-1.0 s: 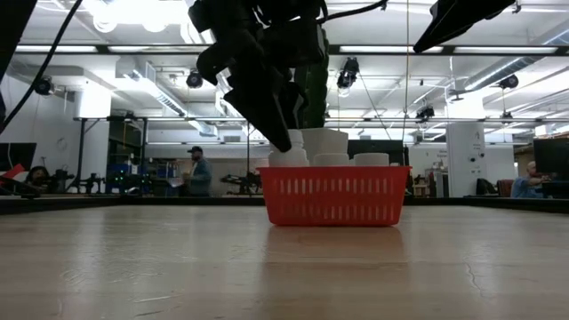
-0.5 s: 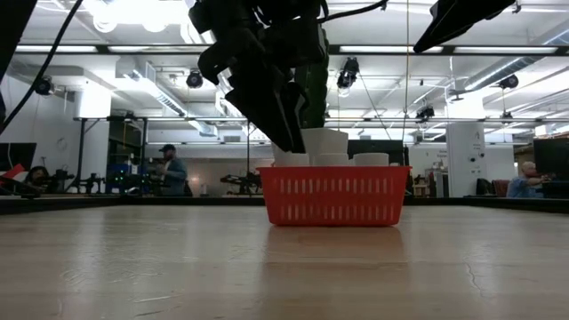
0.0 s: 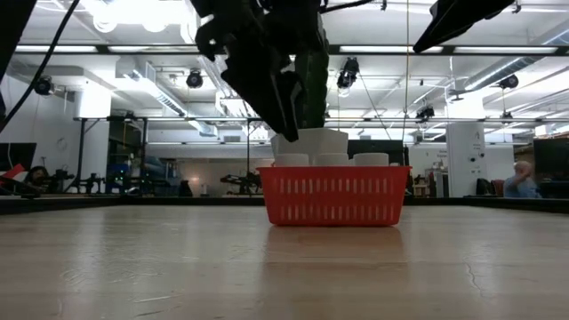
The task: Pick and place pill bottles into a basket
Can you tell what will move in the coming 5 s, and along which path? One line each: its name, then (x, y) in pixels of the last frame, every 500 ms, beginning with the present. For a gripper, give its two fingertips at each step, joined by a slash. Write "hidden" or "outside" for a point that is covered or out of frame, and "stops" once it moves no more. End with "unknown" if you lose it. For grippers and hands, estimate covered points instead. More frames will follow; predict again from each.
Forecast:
robot's left gripper: (291, 139)/(279, 134) (279, 60)/(266, 48) (230, 27)/(216, 15) (193, 18)/(179, 7) (173, 27)/(166, 23) (147, 10)/(147, 10) (128, 18)/(128, 18) (123, 31)/(123, 31) (130, 36)/(130, 36) (132, 51)/(132, 51) (130, 74)/(130, 74)
robot's right gripper: (431, 39)/(415, 52) (422, 29)/(410, 46) outside/(383, 23) outside/(370, 2) (382, 9)/(376, 18) (403, 6)/(403, 6) (451, 16)/(451, 16) (454, 19)/(454, 19) (433, 46)/(433, 46) (431, 55)/(431, 55) (432, 71)/(432, 71)

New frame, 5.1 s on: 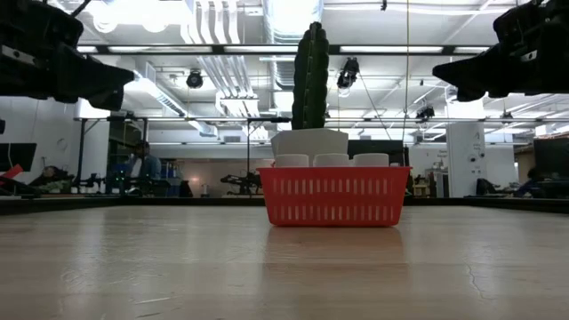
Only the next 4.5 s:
robot's right gripper: (432, 72)/(432, 72) (432, 87)/(432, 87) stops

